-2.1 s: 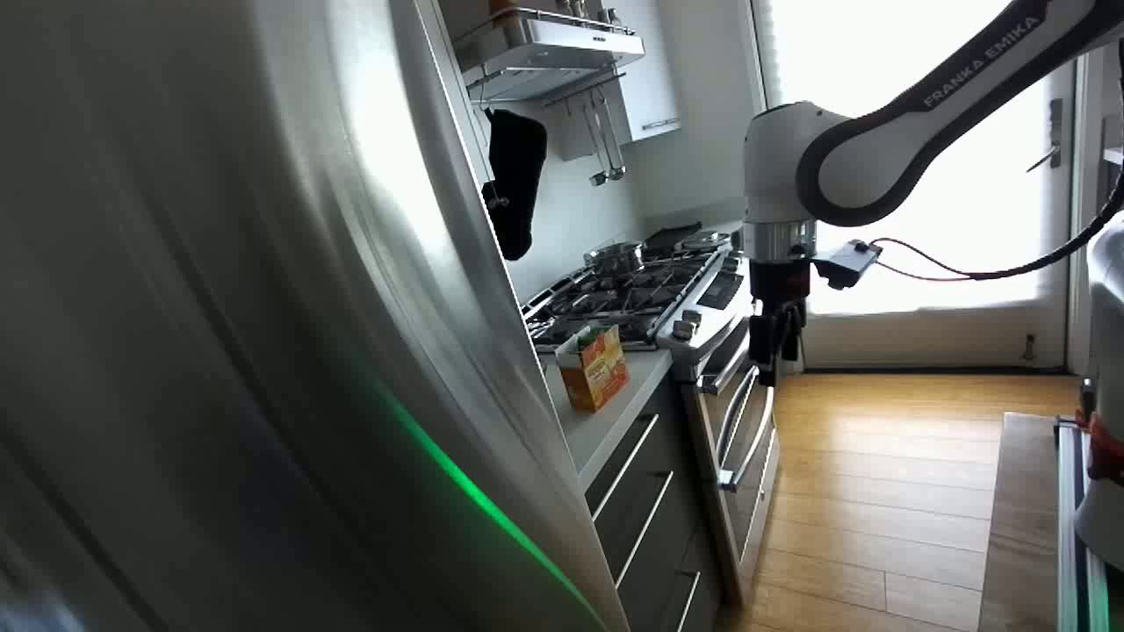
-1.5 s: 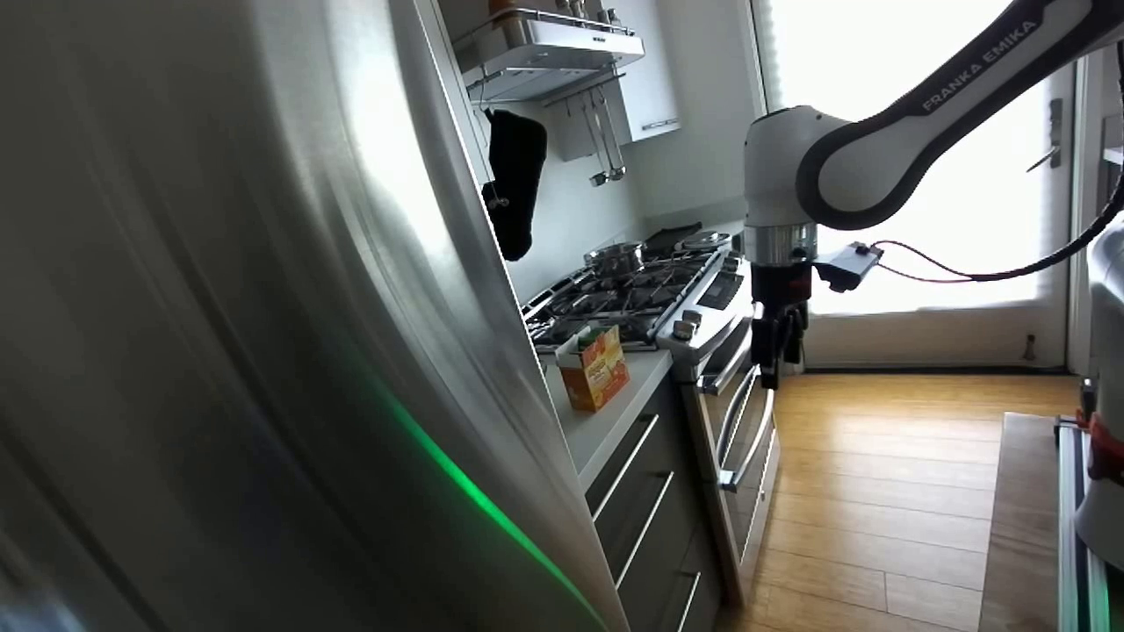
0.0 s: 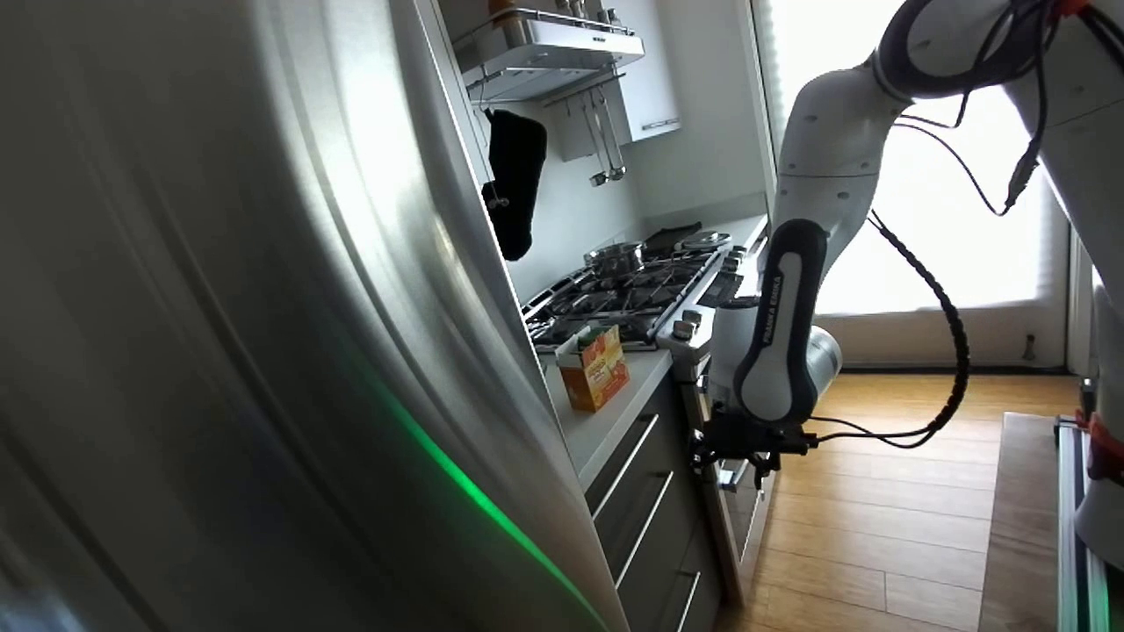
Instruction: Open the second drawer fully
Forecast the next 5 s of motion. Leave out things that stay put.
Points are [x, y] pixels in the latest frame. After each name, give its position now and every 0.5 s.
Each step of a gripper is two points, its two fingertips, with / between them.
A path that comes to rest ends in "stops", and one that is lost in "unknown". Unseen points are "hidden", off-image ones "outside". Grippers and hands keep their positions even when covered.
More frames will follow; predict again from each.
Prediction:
gripper: [754, 486]/[704, 484] [751, 498]/[702, 494] [737, 495]/[691, 486] [716, 511]/[674, 496] [695, 518]/[654, 501] [691, 515]/[651, 497] [688, 520]/[649, 501] [686, 526]/[648, 508] [686, 531]/[647, 514] [672, 523]/[648, 513] [664, 517]/[655, 514]

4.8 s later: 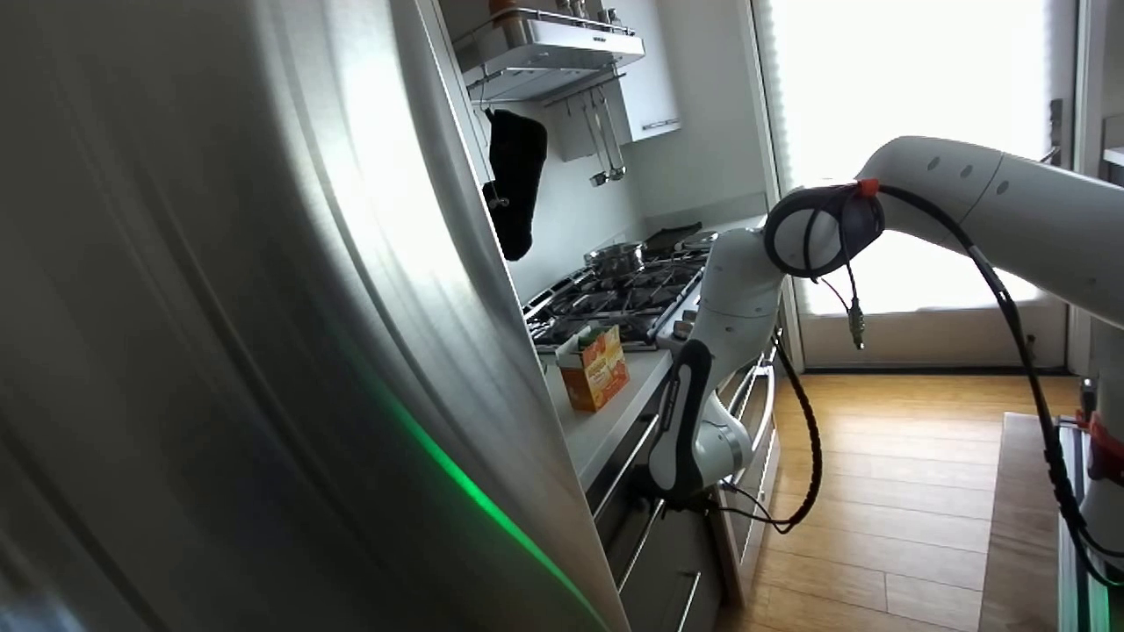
dark gray drawer with silver handle: [650, 546] [666, 549] [683, 553] [710, 553] [728, 553] [735, 554] [739, 555] stops
round steel pot lid: hidden hidden [662, 555] [712, 564] [746, 570] [758, 573] [766, 574] [766, 574] [766, 574] [769, 575] [776, 577]
gripper: [662, 517]/[650, 512] [675, 519]/[666, 516] [741, 532]/[724, 528] [850, 557]/[797, 554] [820, 522]/[763, 514] [778, 478]/[725, 473] [774, 477]/[722, 475] [786, 511]/[739, 525] [830, 532]/[797, 563] [835, 523]/[811, 558] [838, 525]/[820, 565]

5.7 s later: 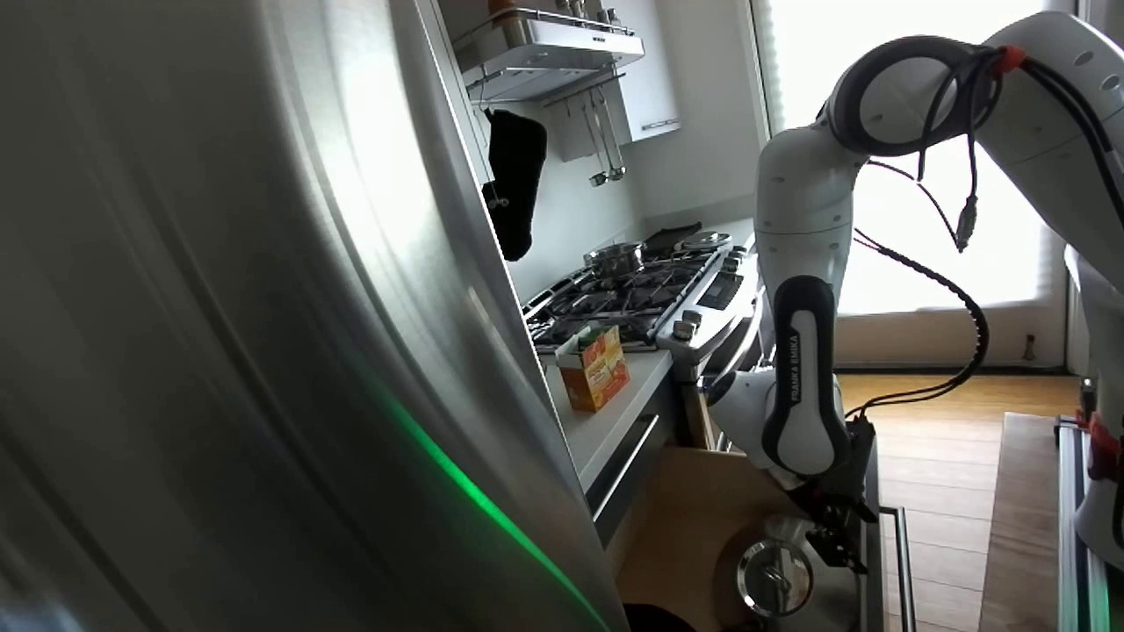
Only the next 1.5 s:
gripper: [868, 522]/[859, 569] [847, 517]/[832, 560] [797, 491]/[771, 524] [784, 474]/[757, 506]

